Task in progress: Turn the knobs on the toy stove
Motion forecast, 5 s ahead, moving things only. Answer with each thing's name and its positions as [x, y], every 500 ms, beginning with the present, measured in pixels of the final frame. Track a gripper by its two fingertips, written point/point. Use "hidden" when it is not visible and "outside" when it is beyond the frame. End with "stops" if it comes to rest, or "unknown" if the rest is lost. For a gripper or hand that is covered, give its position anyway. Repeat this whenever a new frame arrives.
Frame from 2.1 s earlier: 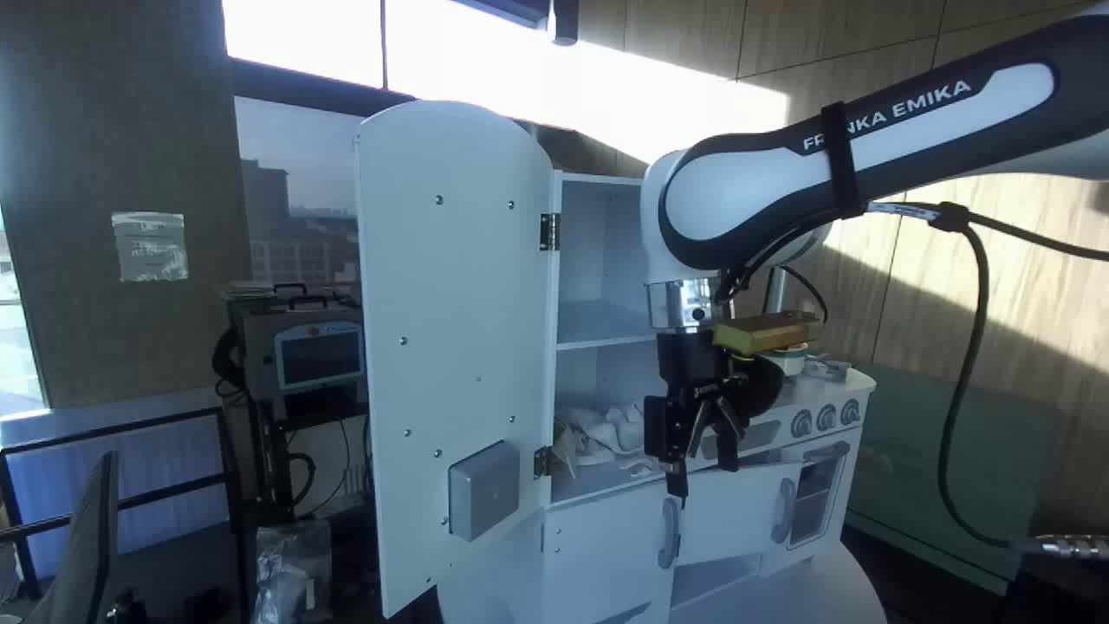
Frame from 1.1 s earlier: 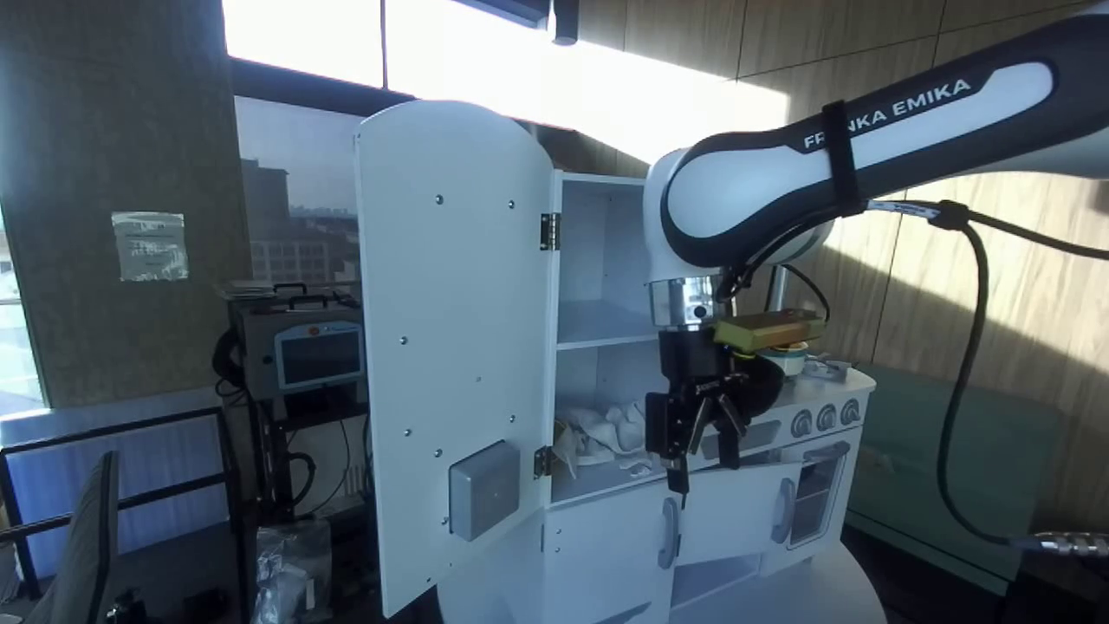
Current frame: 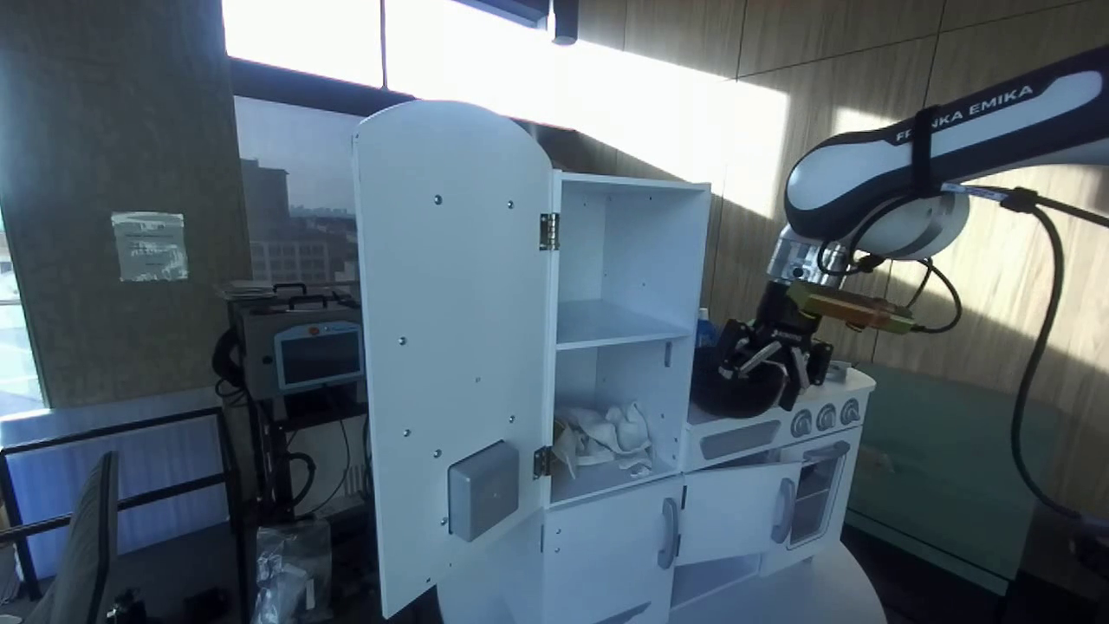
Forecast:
gripper: [784, 407]/[729, 396] [822, 419]/[765, 402] [861, 448]/[800, 430] [874, 468]/[815, 448] [878, 472]/[820, 449] [867, 468]/[812, 448] [865, 468]/[811, 450] [852, 468]/[800, 450] [851, 468]/[799, 449] [856, 448]/[807, 421] [889, 448]/[844, 412]

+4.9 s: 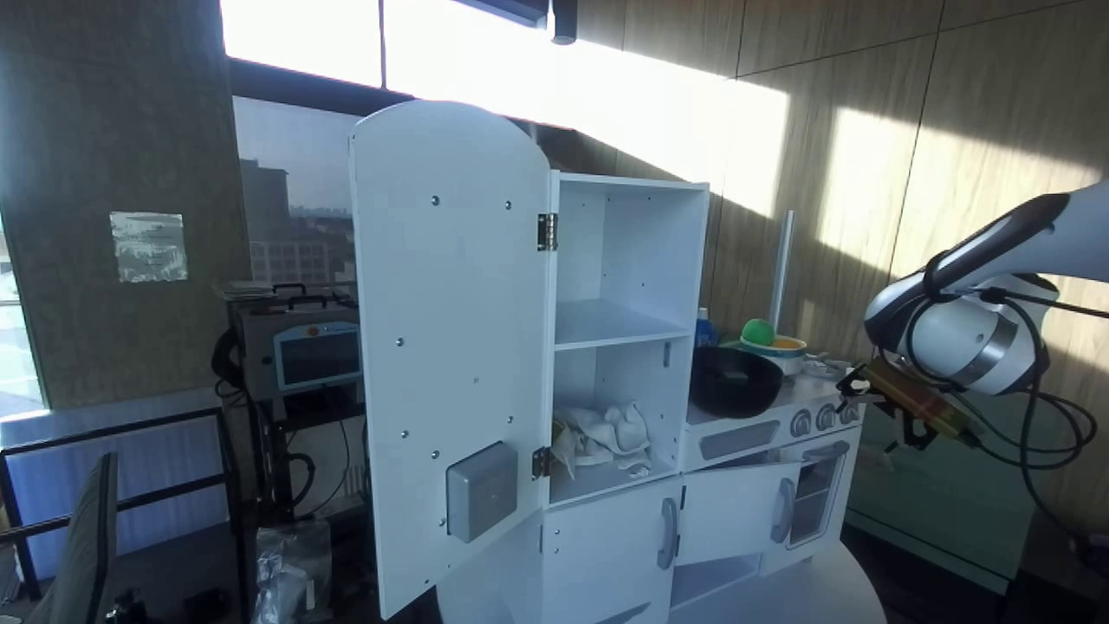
gripper: [886, 449]/[840, 414] [891, 446]/[855, 408] [890, 448]/[866, 409] [866, 403]/[853, 363] [869, 415]/[856, 374] [875, 420]/[866, 379] [882, 424]/[882, 385] [861, 436]/[865, 398] [859, 443]/[867, 408] [858, 439]/[869, 406] [856, 433]/[870, 402]

